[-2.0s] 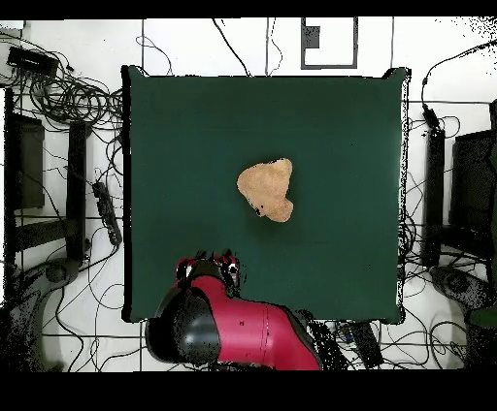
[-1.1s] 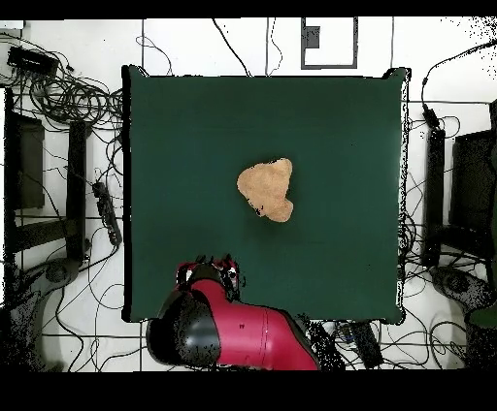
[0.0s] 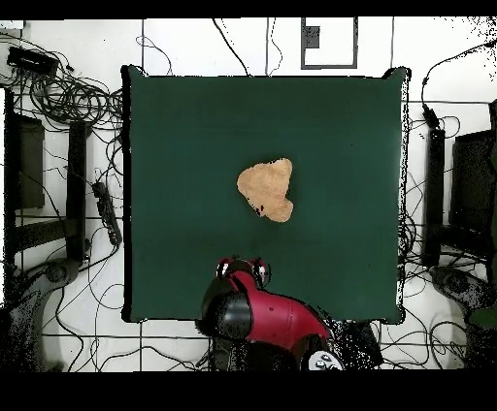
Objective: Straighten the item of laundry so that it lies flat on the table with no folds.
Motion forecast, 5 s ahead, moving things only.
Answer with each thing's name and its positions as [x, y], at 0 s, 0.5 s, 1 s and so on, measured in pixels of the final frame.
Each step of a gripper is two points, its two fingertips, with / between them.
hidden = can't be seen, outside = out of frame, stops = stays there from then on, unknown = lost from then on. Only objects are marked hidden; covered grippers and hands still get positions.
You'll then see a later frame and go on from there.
tan plush cloth: [267, 188] [267, 188] [267, 188] [267, 188] [267, 188] [267, 188] [267, 184] [266, 180] [265, 176] [265, 173] [265, 171]
gripper: [243, 256]/[258, 258] [259, 244]/[274, 246] [266, 235]/[282, 238] [271, 234]/[286, 236] [268, 237]/[282, 239] [265, 227]/[280, 229] [267, 210]/[283, 211] [263, 203]/[278, 204] [261, 195]/[277, 197] [263, 191]/[279, 192] [263, 187]/[279, 188]

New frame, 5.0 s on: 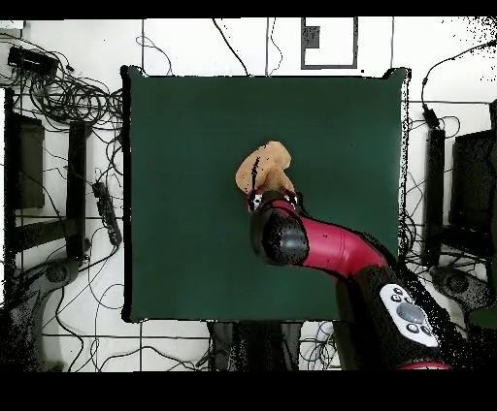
tan plush cloth: [265, 171] [262, 168] [261, 166] [261, 165] [261, 165] [260, 165] [253, 184] [244, 215] [240, 226] [238, 224] [241, 220]
gripper: [263, 187]/[279, 189] [258, 179]/[273, 180] [259, 175]/[274, 175] [259, 174]/[274, 175] [266, 174]/[267, 174] [266, 174]/[267, 174] [260, 204]/[261, 204] [249, 240]/[251, 240] [246, 244]/[248, 244] [242, 241]/[244, 242] [250, 231]/[252, 232]

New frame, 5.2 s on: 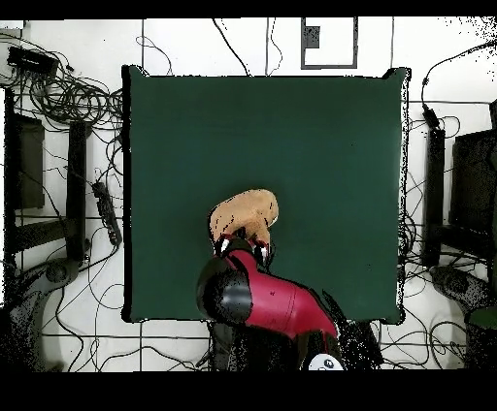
tan plush cloth: [243, 220] [238, 241] [236, 244] [234, 244] stops
gripper: [248, 236]/[250, 236] [242, 255]/[244, 255] [235, 255]/[250, 258] [226, 255]/[242, 258] [221, 252]/[237, 255] [227, 225]/[244, 228] [258, 191]/[274, 196] [259, 197]/[275, 201] [254, 198]/[269, 202] [254, 203]/[269, 207] [253, 213]/[267, 217]

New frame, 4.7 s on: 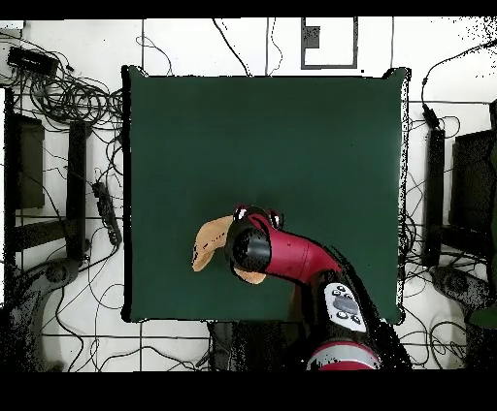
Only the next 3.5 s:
tan plush cloth: [233, 244] [230, 248] [226, 252] [222, 257] [221, 259] [221, 260] [222, 263] [222, 265]
gripper: [255, 207]/[270, 210] [251, 216]/[266, 219] [236, 227]/[251, 229] [228, 235]/[243, 237] [228, 236]/[243, 238] [228, 238]/[243, 241] [228, 243]/[243, 245] [230, 249]/[244, 252]

